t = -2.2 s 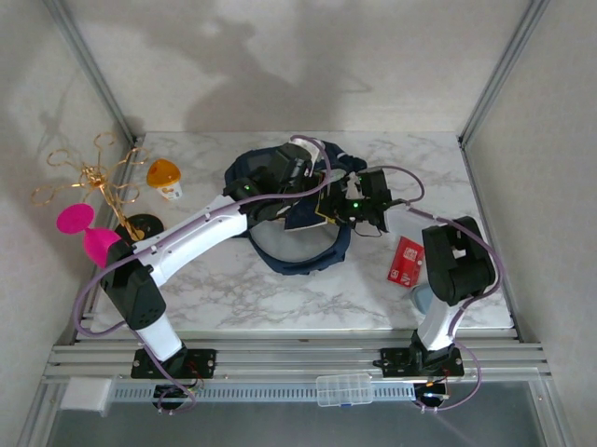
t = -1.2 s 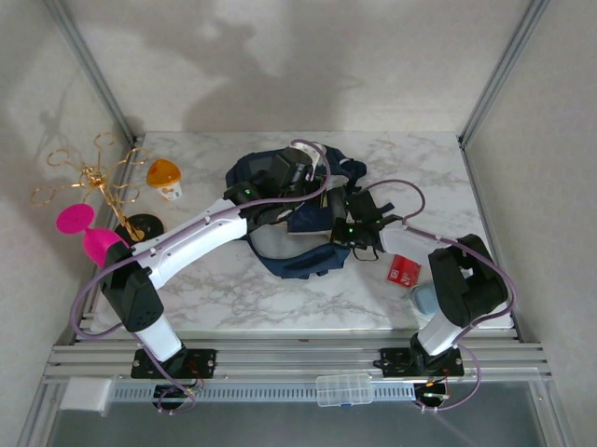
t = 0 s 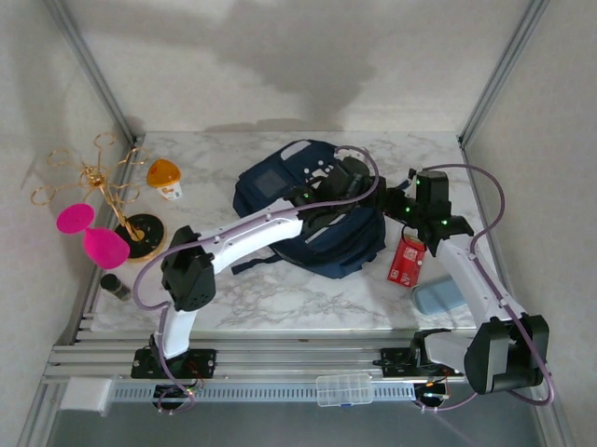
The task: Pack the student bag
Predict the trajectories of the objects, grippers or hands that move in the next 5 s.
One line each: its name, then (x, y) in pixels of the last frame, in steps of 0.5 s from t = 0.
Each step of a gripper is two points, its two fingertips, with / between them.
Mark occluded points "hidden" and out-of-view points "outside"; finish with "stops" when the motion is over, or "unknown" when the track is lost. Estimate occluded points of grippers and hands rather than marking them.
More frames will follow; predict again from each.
navy blue backpack: (312, 208) (310, 209) (310, 207) (312, 205) (310, 195) (315, 194) (320, 197) stops
robot's left gripper: (365, 184)/(382, 184) (263, 214)/(281, 207) (243, 235)/(258, 223) (256, 231)/(265, 223) (267, 220)/(267, 220) (271, 220)/(271, 220) (279, 225)/(279, 225) stops
robot's right gripper: (380, 198)/(388, 203) (331, 248)/(343, 251) (343, 247)/(354, 251) (347, 242)/(357, 245) (352, 225)/(362, 229) (346, 215)/(364, 218) (294, 255)/(306, 254) (294, 245)/(304, 246) (292, 242)/(300, 242) (295, 242)/(303, 241) (300, 238)/(302, 238)

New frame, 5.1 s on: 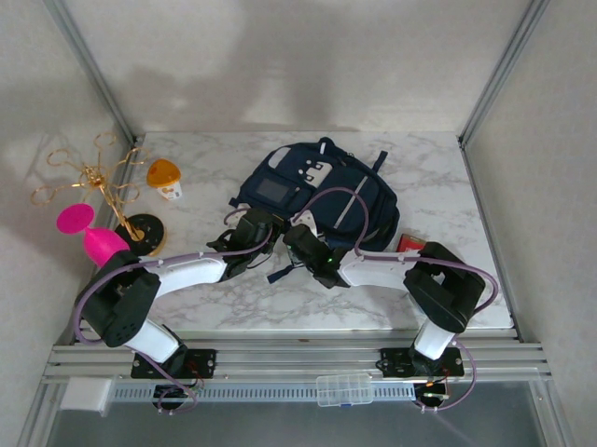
navy blue backpack: (320, 197) (318, 197) (319, 198) (320, 198) (320, 198) (319, 198) (317, 196) (314, 195) (310, 194) (299, 193) (294, 193)
robot's left gripper: (279, 221)/(279, 221) (272, 220)/(272, 220) (277, 223)/(278, 223) (281, 223)/(281, 223) (279, 222)/(280, 222) (278, 219)/(279, 219) (269, 202)/(269, 201) (279, 243)/(287, 228) (301, 235)/(303, 232) (259, 217)/(259, 217) (257, 229)/(265, 217)
robot's right gripper: (301, 239)/(301, 239) (315, 257)/(315, 257) (282, 245)/(294, 243) (291, 241)/(302, 239) (294, 237)/(299, 236) (298, 239)/(299, 239) (322, 251)/(322, 251) (314, 255)/(314, 255) (312, 252)/(312, 252) (334, 254)/(334, 254) (309, 256)/(312, 256)

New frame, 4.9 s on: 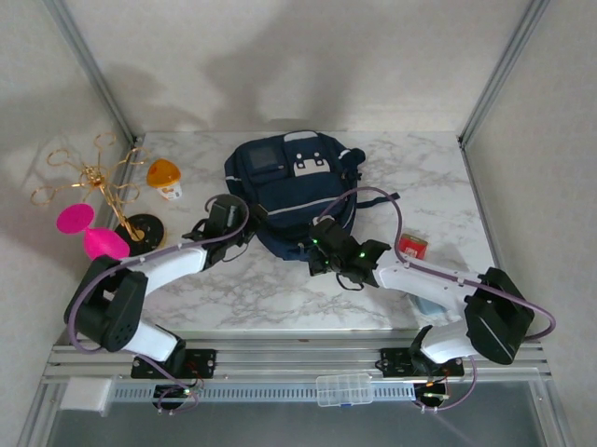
robot's left gripper: (255, 224)/(263, 213) (273, 243)/(280, 231) (277, 242)/(277, 240) (275, 239)/(275, 239) (278, 230)/(278, 230) (277, 229)/(277, 229) (275, 230)/(275, 230) (275, 230)/(275, 230) (263, 217)/(263, 217) (278, 248)/(288, 233) (284, 236)/(284, 236)
robot's right gripper: (314, 256)/(314, 256) (298, 251)/(310, 249) (293, 251)/(304, 250) (294, 248)/(297, 247) (308, 244)/(310, 244) (303, 246)/(305, 245) (297, 250)/(304, 249) (303, 252)/(304, 252) (317, 249)/(318, 249) (303, 253)/(304, 253) (300, 253)/(301, 253)

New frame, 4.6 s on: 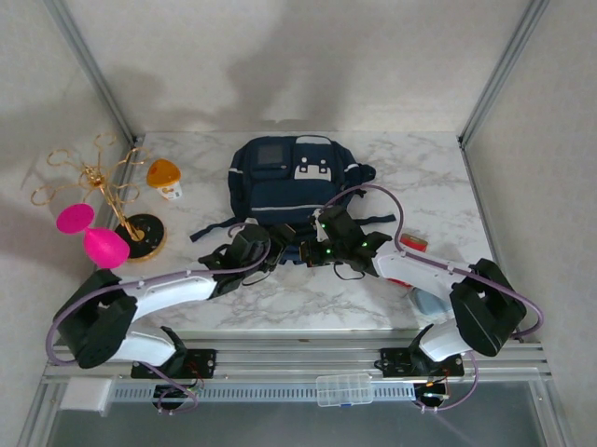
navy blue backpack: (294, 196) (293, 198) (293, 201) (292, 203) stops
robot's left gripper: (281, 249)/(291, 232) (282, 236)/(282, 236) (248, 225)/(248, 225) (259, 243)/(272, 227) (280, 242)/(280, 241) (257, 236)/(257, 236) (245, 241)/(251, 232) (256, 223)/(265, 216) (254, 248)/(256, 247) (252, 249)/(254, 248) (242, 237)/(244, 236)
robot's right gripper: (302, 254)/(303, 254) (303, 252)/(304, 252) (320, 248)/(320, 248) (306, 251)/(307, 251) (308, 249)/(308, 249) (328, 242)/(329, 242) (330, 241)/(337, 243) (321, 216)/(338, 220) (296, 216)/(309, 217) (293, 220)/(305, 220) (294, 211)/(294, 211)

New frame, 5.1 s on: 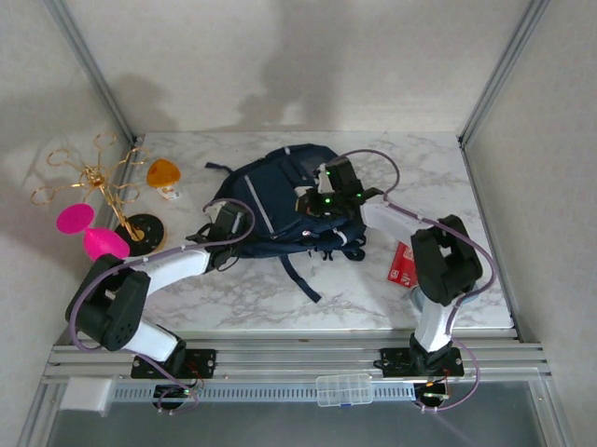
navy blue backpack: (289, 204) (303, 207) (301, 207) (301, 207) (301, 205) (301, 204) (301, 204) (301, 205) (308, 206) (314, 206) (315, 205)
robot's left gripper: (240, 228)/(242, 227) (238, 202)/(245, 199) (291, 237)/(303, 233) (304, 237)/(316, 234) (304, 228)/(308, 227) (293, 223)/(293, 223) (286, 227)/(286, 227) (287, 229)/(287, 229) (288, 231)/(288, 231) (286, 234)/(286, 234) (288, 243)/(288, 243)
robot's right gripper: (298, 208)/(298, 208) (309, 206)/(309, 206) (306, 204)/(306, 204) (306, 201)/(306, 201) (306, 198)/(306, 198) (309, 193)/(309, 193) (308, 188)/(322, 199) (315, 224)/(327, 242) (313, 219)/(318, 230) (323, 216)/(324, 216) (346, 195)/(351, 198)

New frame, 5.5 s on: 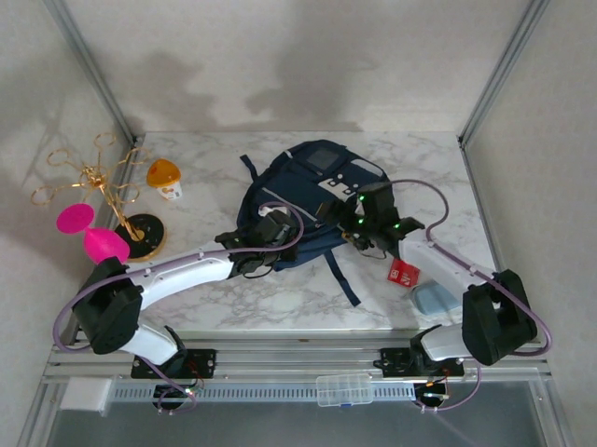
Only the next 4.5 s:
navy blue backpack: (312, 203) (312, 202) (304, 205) (300, 206) (304, 205) (306, 205) (307, 206) (308, 215) (309, 213) (298, 212)
robot's left gripper: (291, 244)/(291, 244) (293, 243)/(293, 243) (287, 242)/(287, 242) (279, 248)/(279, 248) (285, 244)/(285, 244) (286, 242)/(286, 242) (286, 240)/(286, 240) (263, 234)/(263, 234) (257, 220)/(257, 220) (250, 219)/(250, 219)
robot's right gripper: (321, 215)/(343, 233) (309, 215)/(324, 229) (306, 211)/(310, 214) (320, 203)/(329, 208) (316, 207)/(337, 220) (297, 215)/(314, 228) (295, 217)/(297, 218) (317, 196)/(318, 197) (322, 196)/(323, 197) (306, 190)/(307, 191)

